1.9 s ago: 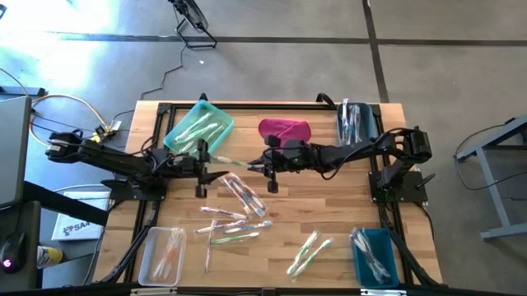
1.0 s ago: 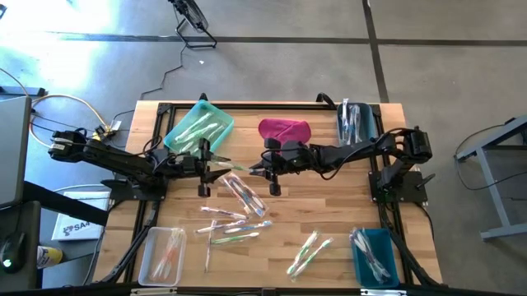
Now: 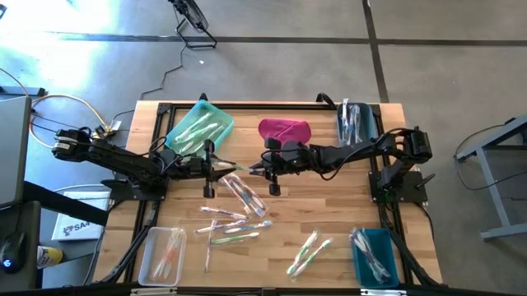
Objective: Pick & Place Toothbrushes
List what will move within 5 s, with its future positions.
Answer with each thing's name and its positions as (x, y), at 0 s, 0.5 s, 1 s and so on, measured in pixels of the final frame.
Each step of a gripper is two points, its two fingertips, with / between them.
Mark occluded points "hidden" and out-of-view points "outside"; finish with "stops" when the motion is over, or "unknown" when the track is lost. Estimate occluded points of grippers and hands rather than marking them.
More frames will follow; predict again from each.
wrapped green toothbrush: (236, 167) (237, 167) (236, 164) (224, 145) (208, 135) (202, 134) (201, 137) stops
robot's left gripper: (236, 166)/(236, 169) (236, 166)/(236, 169) (236, 165)/(237, 168) (233, 140)/(234, 143) (214, 119)/(216, 120) (202, 126)/(204, 127) (205, 134)/(207, 136) (210, 132)/(212, 134) (212, 130)/(214, 133) (219, 134)/(221, 137) (218, 154)/(219, 158)
robot's right gripper: (251, 172)/(251, 169) (251, 173)/(251, 168) (257, 176)/(257, 162) (268, 177)/(268, 163) stops

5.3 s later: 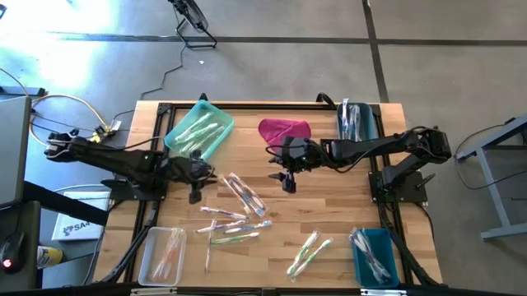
wrapped purple toothbrush: (224, 213) (224, 213) (224, 213) (224, 213) (224, 213) (224, 213) (224, 213) (224, 213) (224, 211) (224, 206) (224, 186)
robot's left gripper: (217, 176)/(217, 180) (216, 185)/(216, 189) (216, 193)/(215, 197) (211, 206)/(211, 210) (213, 206)/(212, 210) (213, 207)/(213, 211) (213, 208)/(213, 212) (212, 210)/(212, 211) (212, 211)/(212, 212) (214, 203)/(214, 203) (215, 184)/(215, 184)
robot's right gripper: (269, 175)/(270, 163) (268, 175)/(270, 162) (268, 175)/(269, 162) (268, 175)/(269, 162) (268, 175)/(269, 162) (268, 175)/(269, 162) (268, 175)/(269, 162) (268, 175)/(269, 162) (268, 175)/(270, 163) (271, 174)/(272, 162) (284, 173)/(283, 159)

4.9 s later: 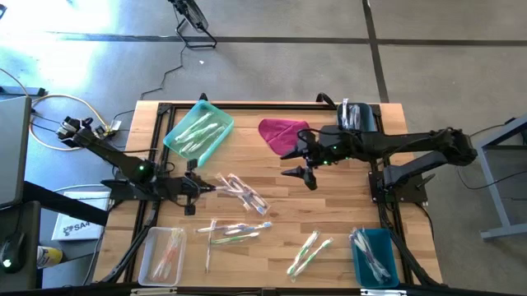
wrapped purple toothbrush: (226, 190) (221, 171) (225, 159) (228, 158) (232, 159) (234, 160) (235, 160) (235, 160) (235, 158) stops
robot's left gripper: (216, 189)/(216, 189) (214, 176)/(214, 176) (217, 163)/(217, 163) (219, 163)/(219, 164) (223, 165)/(223, 165) (224, 165)/(224, 165) (224, 165)/(224, 165) (224, 165)/(224, 166) (223, 161)/(225, 169) stops
robot's right gripper: (283, 173)/(282, 159) (282, 175)/(281, 162) (259, 176)/(257, 161) (242, 164)/(244, 149) (242, 162)/(243, 147) (243, 158)/(243, 152) (243, 155)/(243, 154) stops

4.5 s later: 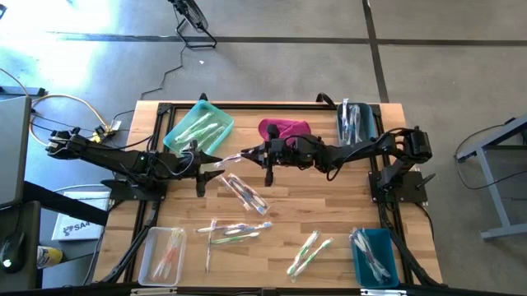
wrapped purple toothbrush: (235, 157) (237, 154) (239, 152) (260, 150) (293, 150) (327, 174) (359, 206) (373, 235) (375, 251) (372, 256) (371, 257)
robot's left gripper: (223, 160)/(225, 171) (223, 160)/(225, 171) (222, 161)/(224, 172) (212, 158)/(214, 169) (209, 159)/(210, 170) stops
robot's right gripper: (243, 153)/(243, 152) (243, 152)/(243, 151) (243, 150)/(243, 149) (260, 140)/(260, 139) (298, 133)/(299, 132) (334, 154)/(335, 154) (356, 188)/(357, 188) (363, 213)/(363, 213) (363, 230)/(364, 229) (361, 233)/(362, 233) (360, 235)/(361, 234)

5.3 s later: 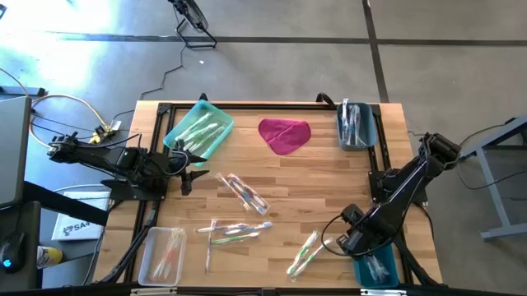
robot's left gripper: (208, 160)/(209, 170) (207, 160)/(209, 170) (207, 161)/(209, 171) (207, 161)/(209, 171) (207, 161)/(209, 170) (207, 161)/(209, 170) (207, 161)/(209, 170) (207, 161)/(210, 170) (208, 161)/(211, 170) (215, 168)/(216, 178) (219, 173)/(219, 183)
robot's right gripper: (356, 234)/(360, 231) (357, 238)/(364, 233) (350, 226)/(356, 222) (325, 195)/(330, 190) (287, 172)/(289, 166) (271, 162)/(274, 156) (255, 167)/(257, 161) (252, 180)/(254, 174) (256, 187)/(257, 181) (266, 181)/(268, 175) (266, 182)/(267, 175)

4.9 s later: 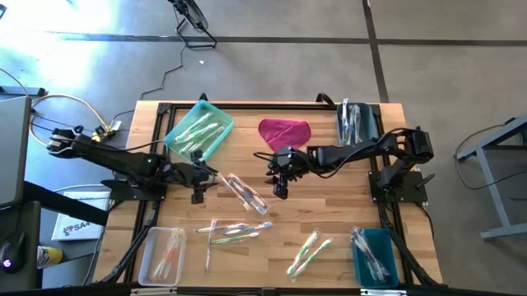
wrapped orange toothbrush: (234, 192) (234, 192) (234, 192) (234, 192) (234, 192) (233, 193) (235, 198) (233, 201) (236, 196) (247, 174) (252, 163)
wrapped blue toothbrush: (247, 197) (247, 197) (247, 197) (247, 197) (247, 197) (247, 197) (250, 188) stops
wrapped orange toothbrush: (249, 191) (249, 191) (249, 191) (249, 191) (249, 191) (249, 191) (251, 182) stops
robot's left gripper: (219, 172)/(219, 182) (219, 168)/(220, 178) (220, 169)/(220, 179) (221, 173)/(220, 183) (223, 177)/(222, 186) (222, 181)/(220, 189) (217, 196)/(216, 197) (209, 204)/(209, 204) (212, 201)/(212, 201) (226, 182)/(226, 182) (230, 170)/(230, 170)
robot's right gripper: (266, 182)/(267, 176) (265, 182)/(267, 175) (265, 182)/(267, 175) (265, 181)/(267, 175) (265, 181)/(267, 175) (265, 181)/(267, 175) (265, 181)/(267, 175) (266, 182)/(267, 176) (281, 189)/(281, 184) (282, 185)/(281, 179) (260, 163)/(260, 155)

